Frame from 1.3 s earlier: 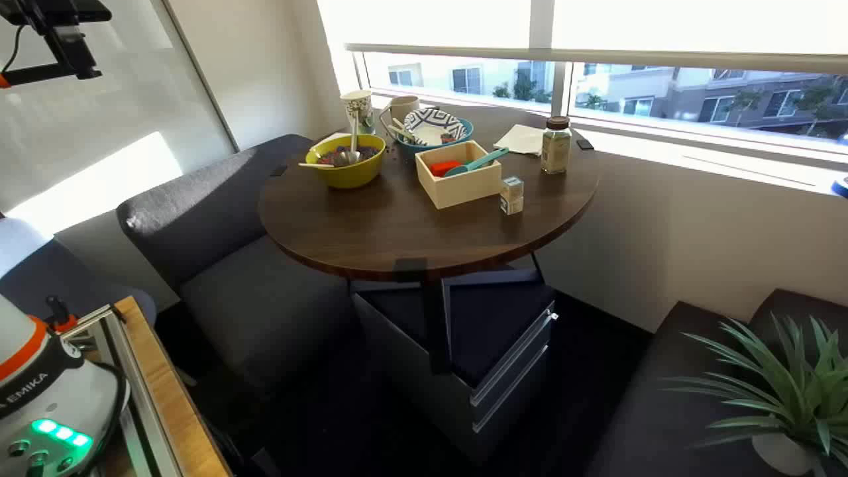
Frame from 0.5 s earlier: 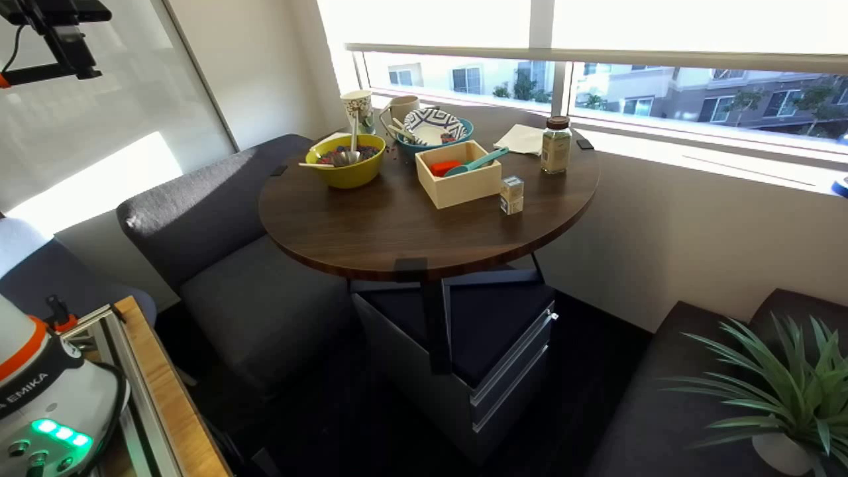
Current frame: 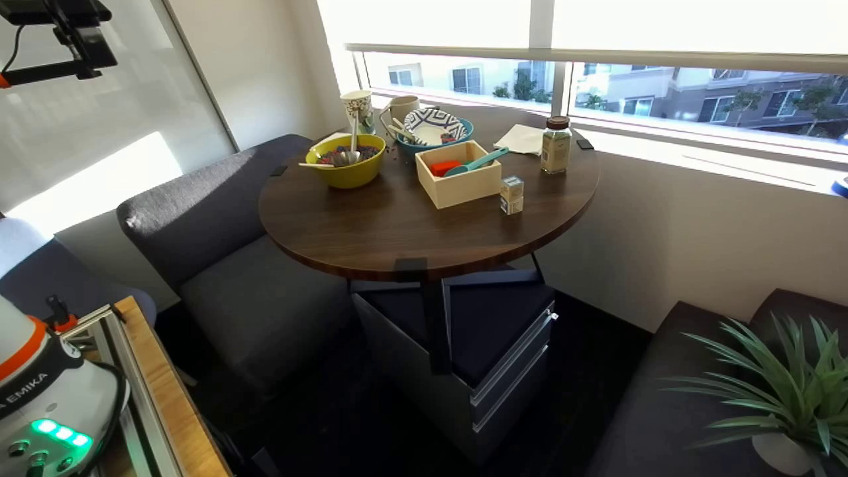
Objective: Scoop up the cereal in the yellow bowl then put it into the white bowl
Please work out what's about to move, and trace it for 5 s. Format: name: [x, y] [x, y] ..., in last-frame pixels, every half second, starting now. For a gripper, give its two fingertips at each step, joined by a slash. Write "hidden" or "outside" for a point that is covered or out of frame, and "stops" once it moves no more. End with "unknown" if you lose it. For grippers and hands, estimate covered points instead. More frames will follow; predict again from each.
gripper: [115, 67]/[106, 69] [222, 102]/[203, 98] [272, 133]/[252, 125] [307, 146]/[288, 136] [314, 147]/[295, 137] [328, 158]/[309, 151] [331, 166]/[321, 162] [331, 165]/[321, 161] [332, 167]/[325, 164] stops

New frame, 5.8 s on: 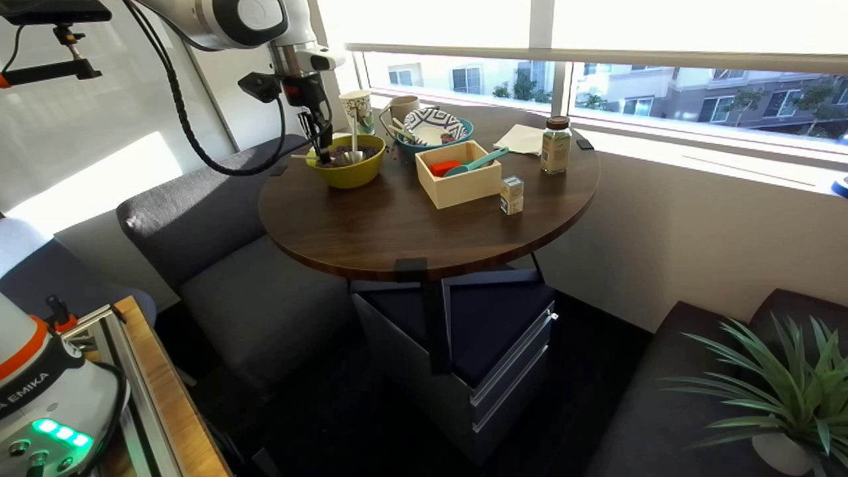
wooden spoon: [322, 160] [312, 155] [305, 149] [307, 148] [312, 151] [317, 154] [321, 157] [322, 159] [321, 159] stops
gripper: [326, 163]/[324, 161] [314, 160]/[311, 158] [298, 150]/[296, 148] [297, 150]/[295, 147] [306, 154]/[304, 151] [313, 158]/[310, 155] [322, 160]/[319, 157] [326, 164]/[323, 161] [327, 163]/[324, 161] [326, 162]/[323, 161] [318, 161]/[315, 159]

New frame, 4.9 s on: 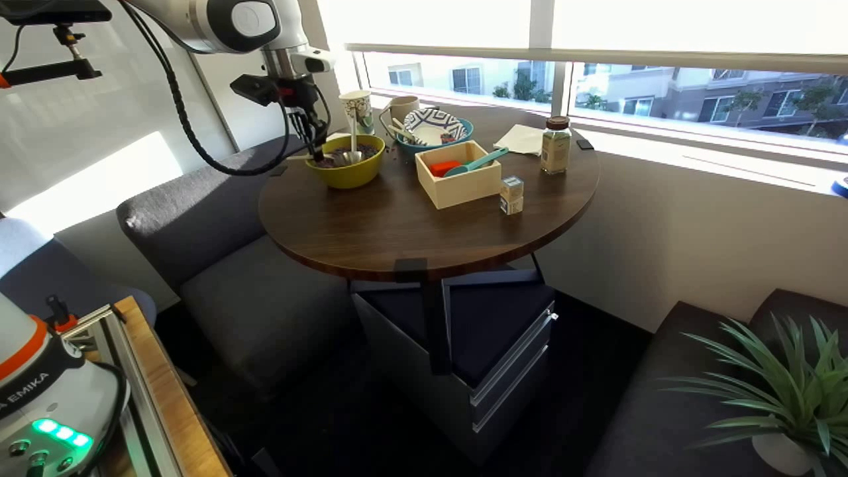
wooden spoon: [317, 158] [312, 155] [313, 146] [318, 137] [326, 129] [343, 115] [366, 113] [388, 112] [411, 111] [415, 119] [419, 126]
gripper: [320, 161]/[317, 159] [315, 159]/[312, 158] [312, 152]/[309, 151] [317, 142]/[314, 141] [324, 135]/[321, 134] [343, 121]/[340, 120] [364, 111]/[361, 110] [393, 112]/[390, 111] [411, 117]/[407, 116] [420, 129]/[417, 129] [422, 133]/[418, 134]

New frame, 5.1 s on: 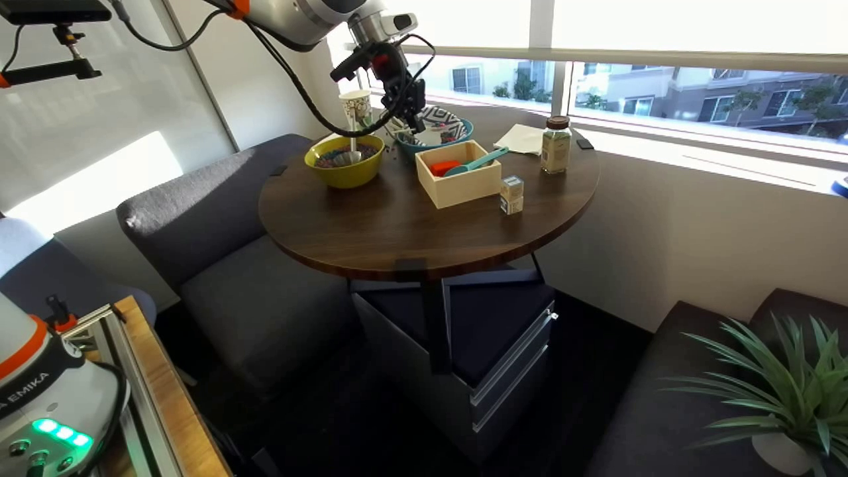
wooden spoon: [420, 129] [423, 124] [426, 121] [425, 117] [421, 113] [418, 112] [405, 109] [378, 102] [372, 122] [371, 148] [371, 175]
gripper: [422, 132]/[418, 133] [426, 125]/[422, 128] [426, 118]/[423, 121] [428, 113]/[425, 118] [428, 106]/[425, 112] [427, 107]/[424, 113] [418, 110]/[415, 115] [385, 97]/[382, 102] [346, 126]/[343, 128] [349, 158]/[347, 158] [367, 180]/[365, 178]

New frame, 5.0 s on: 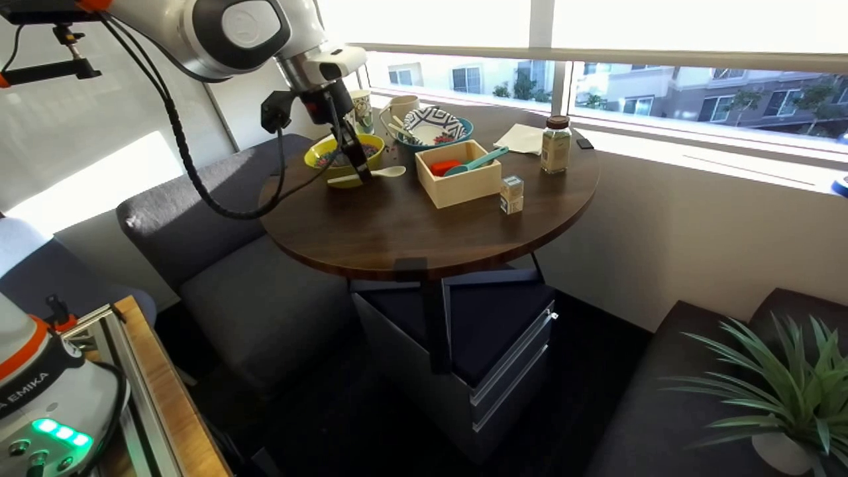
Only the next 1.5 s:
wooden spoon: [371, 175] [373, 188] [375, 201] [376, 213]
gripper: [367, 180]/[365, 178] [369, 201]/[368, 198] [371, 209]/[367, 199] [347, 194]/[337, 176]

